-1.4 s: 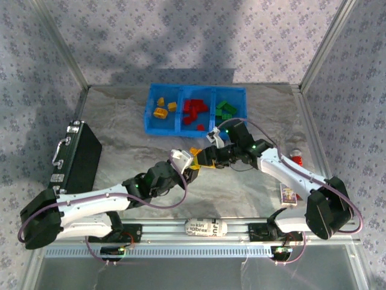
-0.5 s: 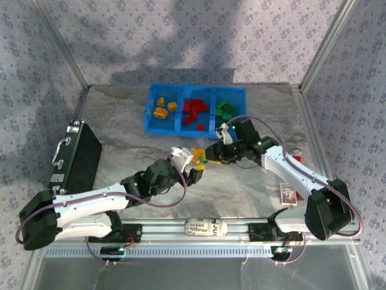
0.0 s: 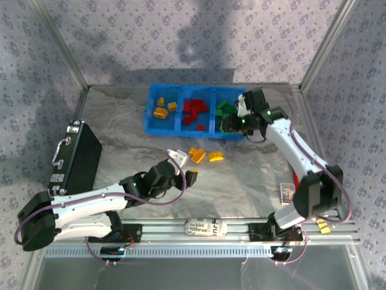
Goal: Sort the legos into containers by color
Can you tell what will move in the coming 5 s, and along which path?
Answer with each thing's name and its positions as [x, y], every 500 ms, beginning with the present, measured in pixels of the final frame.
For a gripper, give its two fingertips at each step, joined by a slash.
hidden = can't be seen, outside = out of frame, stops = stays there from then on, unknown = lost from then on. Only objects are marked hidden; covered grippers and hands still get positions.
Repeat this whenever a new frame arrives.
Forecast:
yellow rectangular lego brick: [198, 156] [198, 156] [198, 156] [198, 156] hidden hidden hidden hidden hidden [162, 109] [162, 109]
robot's left gripper: [182, 163]/[196, 171] [179, 166]/[193, 173] [180, 162]/[194, 167] [189, 156]/[203, 160] [190, 158]/[203, 162] [192, 158]/[204, 162] [194, 160]/[200, 162] [186, 136]/[192, 138] [152, 102]/[169, 103] [135, 105]/[154, 104] [144, 115]/[151, 114]
robot's right gripper: [224, 128]/[230, 129] [223, 123]/[243, 126] [228, 132]/[247, 135] [230, 146]/[248, 149] [231, 149]/[249, 151] [231, 148]/[248, 151] [232, 148]/[249, 150] [232, 147]/[249, 150] [233, 148]/[249, 151] [234, 149]/[250, 151] [235, 151]/[251, 153]

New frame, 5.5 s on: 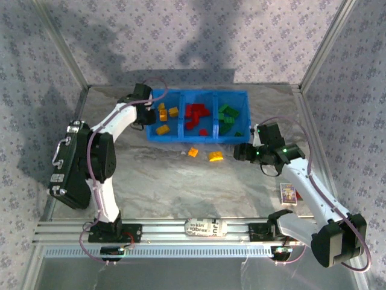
small yellow square lego brick: [193, 152] [193, 154] [193, 154] [193, 154] hidden hidden [189, 135] hidden hidden hidden [160, 127]
robot's left gripper: [148, 121]/[150, 121] [140, 119]/[156, 118] [174, 148]/[188, 153] [183, 158]/[196, 162] [189, 154]/[201, 158] [192, 154]/[196, 156] [183, 137]/[189, 139] [154, 120]/[168, 121] [148, 124]/[165, 125] [149, 145]/[166, 146] [145, 154]/[161, 154]
robot's right gripper: [236, 153]/[251, 155] [230, 156]/[247, 158] [227, 157]/[245, 159] [231, 155]/[248, 157] [235, 157]/[252, 160] [236, 156]/[252, 159] [236, 156]/[252, 159] [234, 157]/[250, 160] [229, 160]/[247, 163] [216, 161]/[235, 160] [208, 158]/[227, 156]

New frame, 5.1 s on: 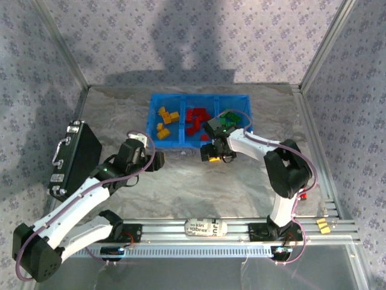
yellow curved lego brick: [215, 156] [215, 156] [215, 156] [215, 156] [215, 156] [215, 157] [214, 158] [201, 148] [183, 132] [172, 127] [165, 123]
robot's left gripper: [144, 155]/[161, 156] [143, 157]/[160, 157] [143, 158]/[160, 158] [143, 160]/[159, 160] [143, 160]/[159, 160] [142, 162]/[159, 162] [141, 162]/[157, 162] [141, 163]/[156, 163] [141, 168]/[157, 168] [145, 173]/[161, 174] [144, 174]/[160, 174]
robot's right gripper: [207, 157]/[226, 155] [206, 157]/[225, 154] [207, 145]/[226, 144] [208, 152]/[226, 151] [207, 154]/[224, 153] [208, 157]/[223, 156] [209, 158]/[221, 157] [197, 147]/[209, 145] [179, 132]/[192, 129] [169, 127]/[181, 125] [161, 122]/[173, 120]

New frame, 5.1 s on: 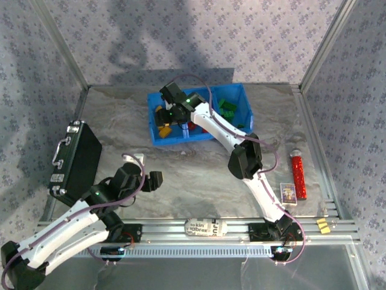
yellow curved lego brick: [164, 123] [169, 130] stops
robot's left gripper: [144, 173]/[160, 174] [145, 170]/[161, 171] [140, 160]/[158, 162] [133, 152]/[153, 155] [105, 150]/[129, 149] [102, 161]/[125, 159] [98, 163]/[121, 158] [95, 159]/[118, 153] [95, 156]/[117, 149] [96, 152]/[118, 146] [102, 147]/[124, 142]
robot's right gripper: [160, 122]/[173, 121] [161, 123]/[181, 121] [192, 115]/[214, 113] [241, 139]/[265, 138] [275, 155]/[298, 165] [274, 161]/[297, 169] [275, 160]/[298, 167] [274, 150]/[296, 158] [275, 144]/[296, 153] [265, 141]/[286, 146] [265, 140]/[286, 144]

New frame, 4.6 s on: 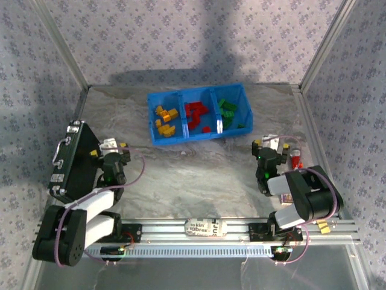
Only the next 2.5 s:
robot's left gripper: [97, 151]/[119, 145] [102, 146]/[124, 141] [112, 144]/[134, 144] [109, 135]/[130, 134] stops
robot's right gripper: [262, 141]/[283, 145] [270, 142]/[292, 147] [257, 141]/[279, 142] [262, 135]/[283, 137] stops

